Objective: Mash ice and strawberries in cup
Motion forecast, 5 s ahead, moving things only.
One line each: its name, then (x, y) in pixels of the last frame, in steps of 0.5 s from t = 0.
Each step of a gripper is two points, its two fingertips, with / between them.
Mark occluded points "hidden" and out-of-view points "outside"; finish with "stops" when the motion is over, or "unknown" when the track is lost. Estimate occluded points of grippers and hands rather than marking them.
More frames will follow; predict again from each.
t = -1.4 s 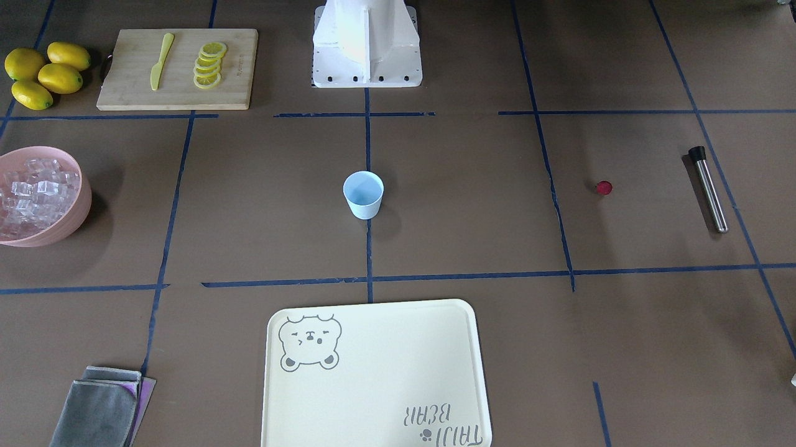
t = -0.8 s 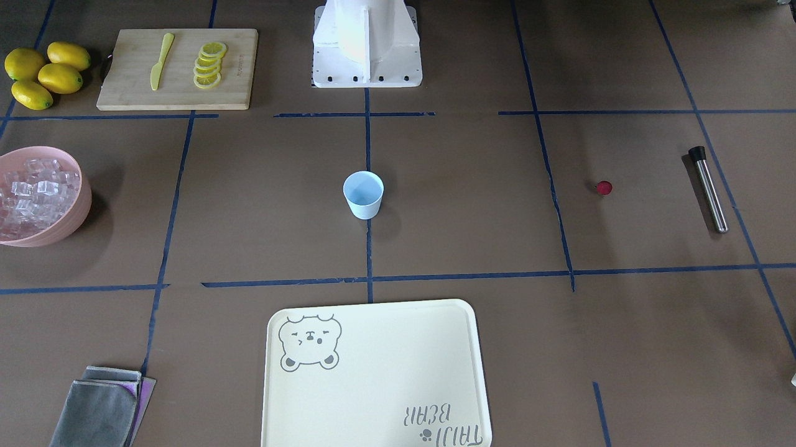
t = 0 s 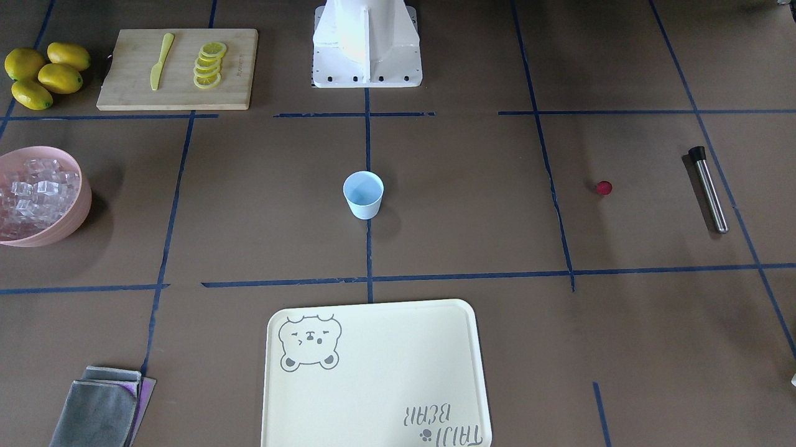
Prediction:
robot's right gripper: outside outside (13, 177)/outside (29, 179)/outside (40, 182)/(10, 190) (41, 183)/(12, 191) (39, 184)/(12, 191) (37, 185)/(15, 191) (34, 186)/(20, 190) (24, 179)/(11, 182) (1, 164)/outside

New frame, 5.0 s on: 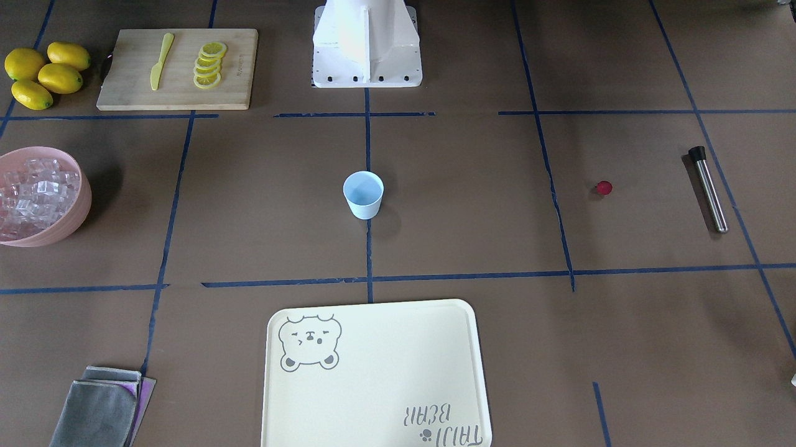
clear ice cube: hidden hidden hidden (349, 180) (359, 179) (363, 187) (365, 198) stops
robot's right gripper: (2, 164)/outside (115, 177)/(101, 180) (285, 176)/(273, 178) (359, 177)/(347, 177) (367, 175)/(356, 176) (374, 174)/(351, 175) (378, 173)/(349, 175) (366, 172)/(317, 175) (253, 160)/(201, 164) (128, 150)/(76, 156) (64, 167)/(17, 171)

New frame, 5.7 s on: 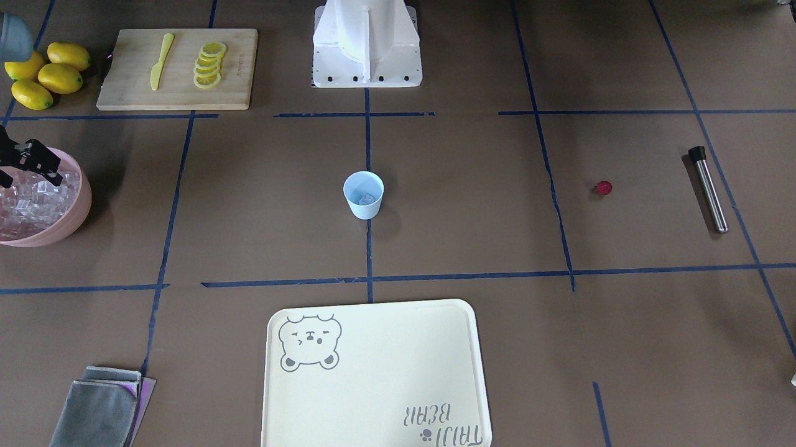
clear ice cube: (47, 189) (47, 189) (47, 189) (47, 189) (46, 183) (42, 168) (165, 163) (290, 159) (356, 176) (363, 180) (362, 182)
robot's right gripper: (64, 183)/(20, 185) (71, 183)/(36, 185) (68, 185)/(40, 187) (68, 186)/(42, 188) (62, 186)/(51, 187) (59, 168)/(48, 169) (175, 161)/(162, 163) (314, 160)/(302, 161) (375, 178)/(364, 178) (370, 180)/(359, 180) (369, 179)/(357, 180)

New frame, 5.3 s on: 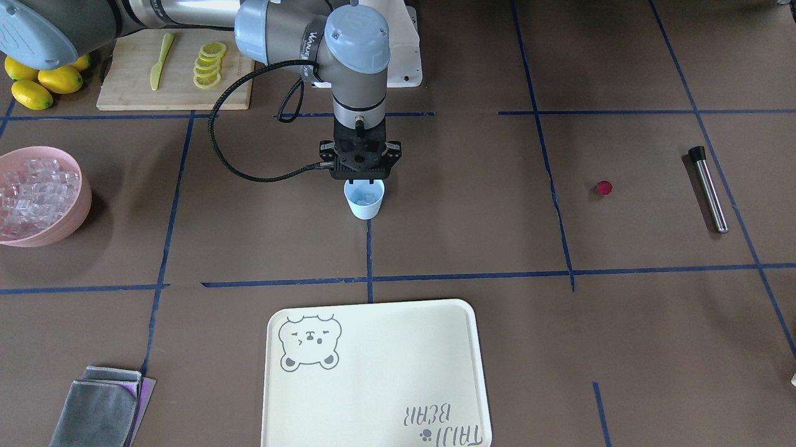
robot's right gripper: (372, 179)/(354, 179) (376, 178)/(351, 178) (388, 172)/(341, 173) (330, 158)/(277, 158) (167, 159)/(107, 162) (68, 165)/(9, 171) (36, 181)/outside (36, 192)/outside (45, 200)/outside (46, 203)/(4, 207) (51, 203)/(15, 207)

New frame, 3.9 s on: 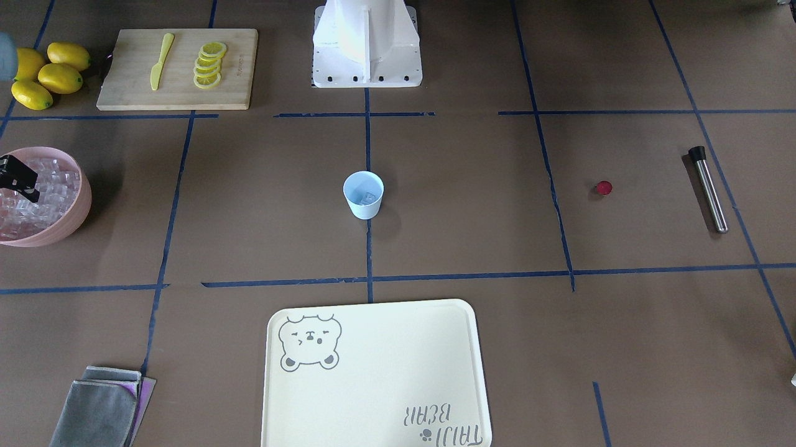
clear ice cube: (24, 206) (24, 206) (24, 206) (24, 204) (23, 194) (23, 184) (102, 182) (218, 182) (333, 182) (352, 184) (358, 185)
robot's right gripper: (43, 199)/outside (46, 203)/(4, 207) (50, 203)/(14, 207) (49, 204)/(20, 207) (42, 204)/(28, 206) (39, 186)/(27, 188) (99, 169)/(86, 171) (252, 166)/(240, 167) (348, 175)/(336, 175) (370, 179)/(359, 179) (371, 178)/(360, 178)

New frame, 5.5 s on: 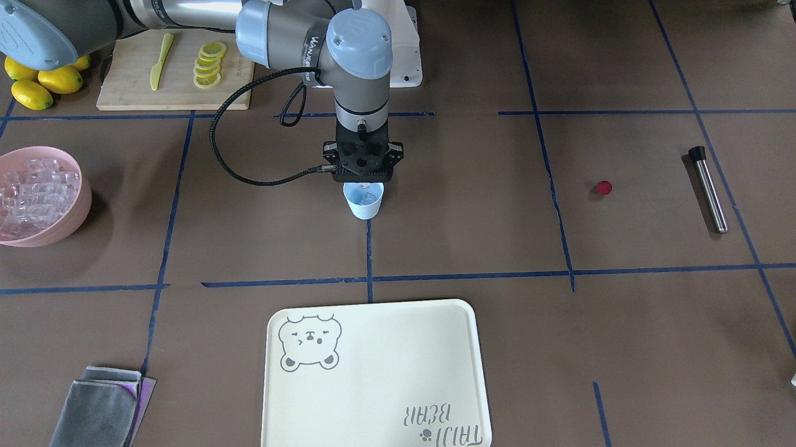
robot's left gripper: outside outside outside outside outside (766, 136)/(719, 132) (673, 161)/(632, 162) (635, 182)/(596, 183) (623, 184)/(586, 187) (622, 186)/(588, 189) (612, 189)/(599, 190)
robot's right gripper: (372, 178)/(359, 178) (372, 178)/(359, 178) (381, 177)/(350, 177) (389, 175)/(342, 175) (387, 177)/(338, 177) (310, 201)/(254, 205) (127, 223)/(64, 235) outside outside stops

